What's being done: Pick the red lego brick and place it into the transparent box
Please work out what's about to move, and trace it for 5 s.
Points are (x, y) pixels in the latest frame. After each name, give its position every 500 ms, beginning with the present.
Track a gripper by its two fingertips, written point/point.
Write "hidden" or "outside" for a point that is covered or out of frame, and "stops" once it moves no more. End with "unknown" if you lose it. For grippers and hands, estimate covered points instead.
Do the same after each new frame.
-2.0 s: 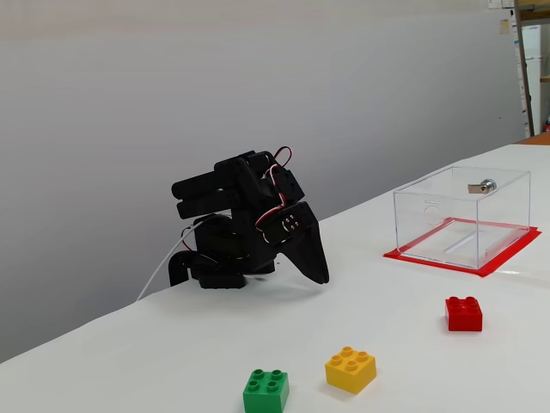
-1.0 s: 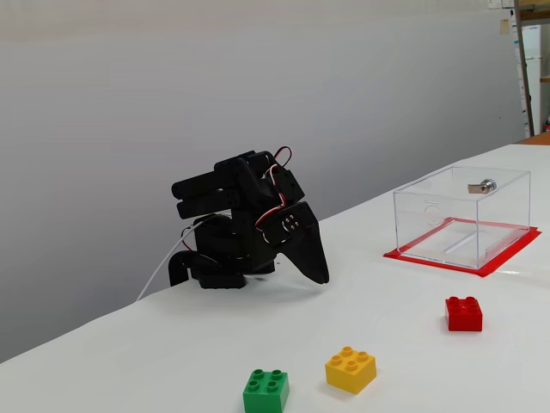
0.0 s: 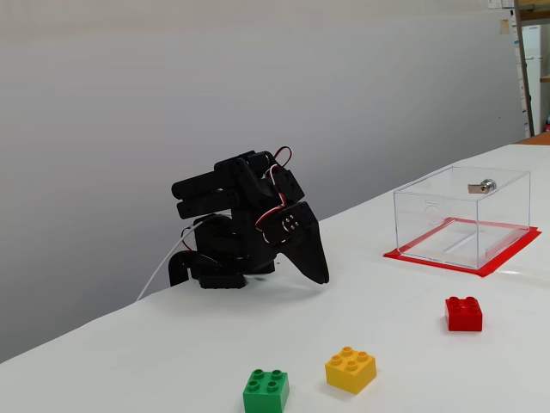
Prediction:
gripper: (315, 291)/(315, 291) (315, 291)/(315, 291) (315, 291)/(315, 291) (315, 291)/(315, 291) (322, 284)/(322, 285) (331, 261)/(331, 261) (368, 250)/(368, 250) (400, 274)/(395, 281) (423, 281)/(418, 294) (433, 287)/(432, 307) (443, 302)/(444, 322)

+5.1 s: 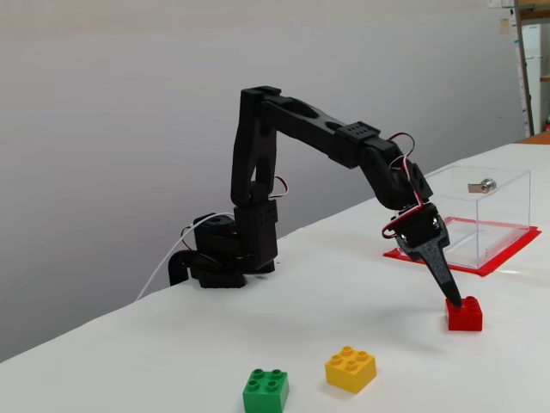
red lego brick: (464, 314) (464, 314) (464, 315) (464, 315) (464, 314) (463, 312) (464, 312) (464, 313) (465, 308) (468, 283) (463, 217)
gripper: (443, 305)/(444, 326) (448, 316)/(447, 338) (454, 321)/(452, 345) (457, 321)/(456, 339) (456, 322)/(455, 337) (455, 323)/(454, 337) (455, 308)/(453, 319) (448, 320)/(445, 338) (449, 322)/(447, 333) (454, 312)/(452, 322) (456, 240)/(454, 245)

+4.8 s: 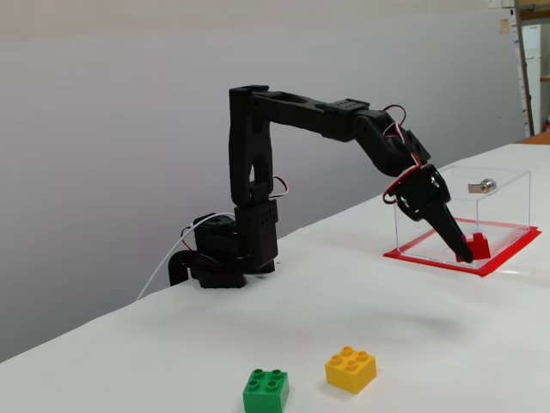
red lego brick: (472, 248) (450, 171) (454, 149) (457, 127) (461, 140) (466, 161) (482, 220) (486, 235) stops
gripper: (459, 271)/(458, 279) (442, 199)/(441, 202) (443, 167)/(447, 167) (443, 145)/(452, 145) (446, 164)/(457, 164) (442, 180)/(455, 182) (441, 179)/(468, 182) (442, 178)/(449, 179) (430, 151)/(430, 151) (402, 86)/(402, 86) (346, 108)/(346, 108)

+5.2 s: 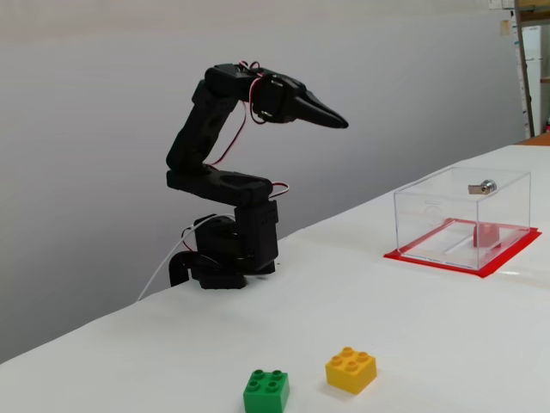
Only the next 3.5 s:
gripper: (339, 140)/(339, 140) (335, 203)/(335, 203) (338, 257)/(338, 257) (330, 292)/(330, 292) (308, 293)/(308, 293) stops

